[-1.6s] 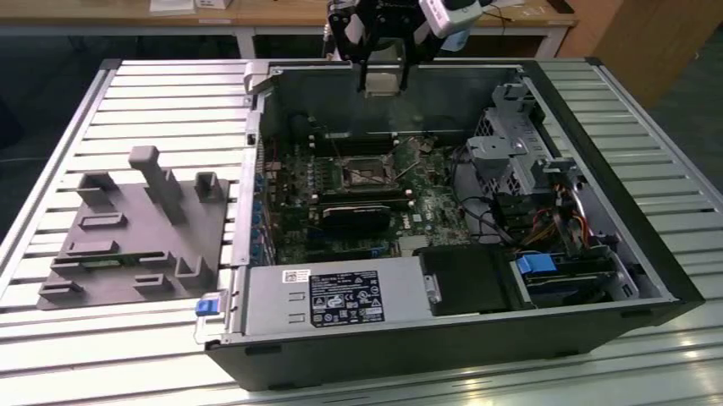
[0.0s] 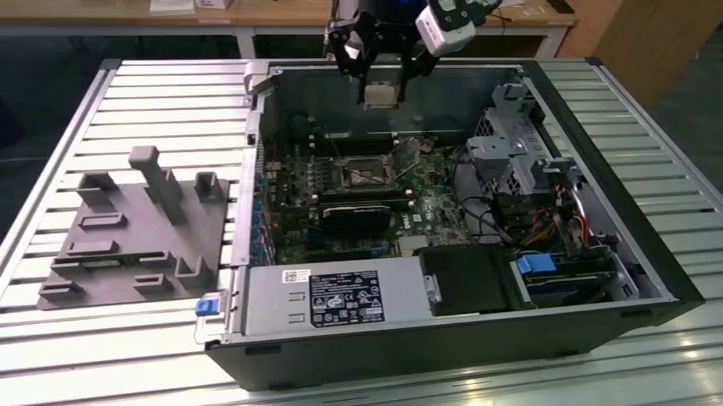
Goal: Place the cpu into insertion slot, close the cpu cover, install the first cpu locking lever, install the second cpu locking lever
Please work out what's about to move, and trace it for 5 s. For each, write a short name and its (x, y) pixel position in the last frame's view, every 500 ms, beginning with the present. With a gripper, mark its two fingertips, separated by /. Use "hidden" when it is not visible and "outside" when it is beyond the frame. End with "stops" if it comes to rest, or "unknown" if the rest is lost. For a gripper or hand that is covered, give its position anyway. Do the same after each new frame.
silver CPU chip: (381, 97) (380, 102) (379, 106) (378, 111) (378, 114) (377, 117) (377, 120) stops
gripper: (396, 107)/(364, 107) (395, 112)/(364, 112) (394, 115)/(363, 115) (393, 120)/(363, 120) (393, 124)/(363, 124) (392, 126)/(362, 126) (393, 129)/(363, 127) (394, 131)/(364, 127) stops

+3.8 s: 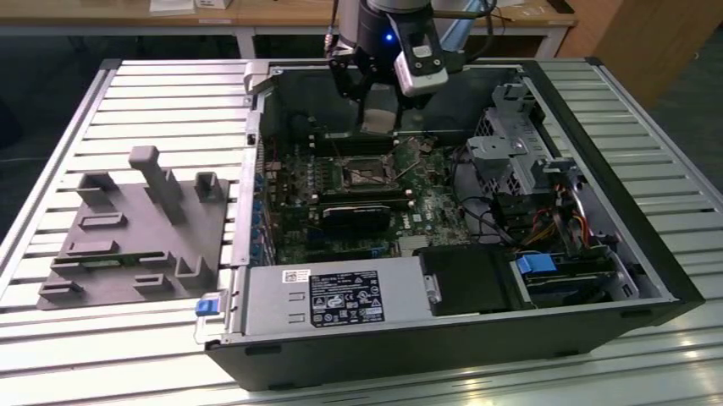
gripper: (394, 132)/(365, 127) (395, 134)/(366, 127) (395, 136)/(367, 127) (396, 137)/(369, 127) (396, 140)/(370, 128) (396, 142)/(371, 129) (396, 144)/(373, 129) (396, 146)/(375, 130) (396, 148)/(376, 131) stops

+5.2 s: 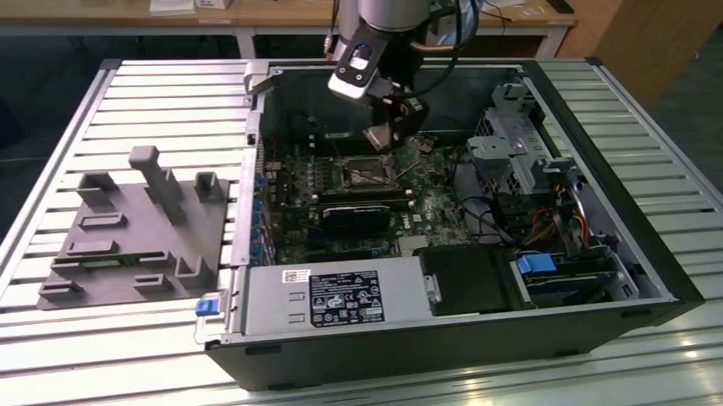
silver CPU chip: (381, 136) (381, 138) (382, 139) (382, 140) (383, 142) (383, 143) (382, 146) (382, 148) (382, 150) stops
gripper: (394, 153)/(380, 134) (393, 155)/(381, 135) (393, 157)/(383, 136) (391, 159)/(385, 138) (390, 161)/(386, 140) (389, 163)/(387, 142) (388, 165)/(388, 144) (386, 167)/(390, 146) (381, 169)/(385, 148) stops

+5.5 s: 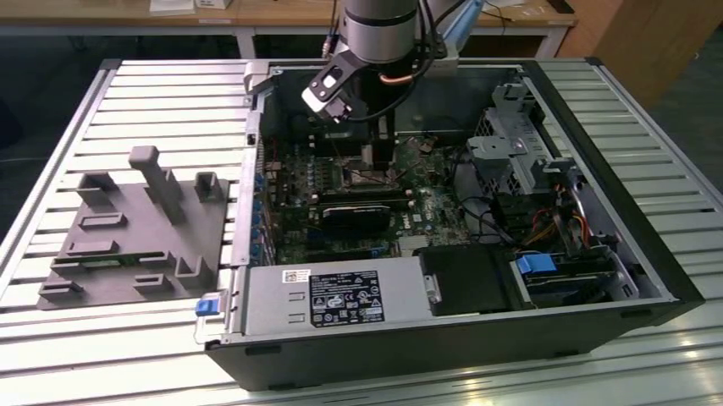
gripper: (381, 174)/(379, 153) (379, 175)/(377, 154) (378, 177)/(374, 156) (376, 176)/(372, 156) (375, 178)/(371, 158) (375, 179)/(371, 160) (374, 181)/(370, 161) stops

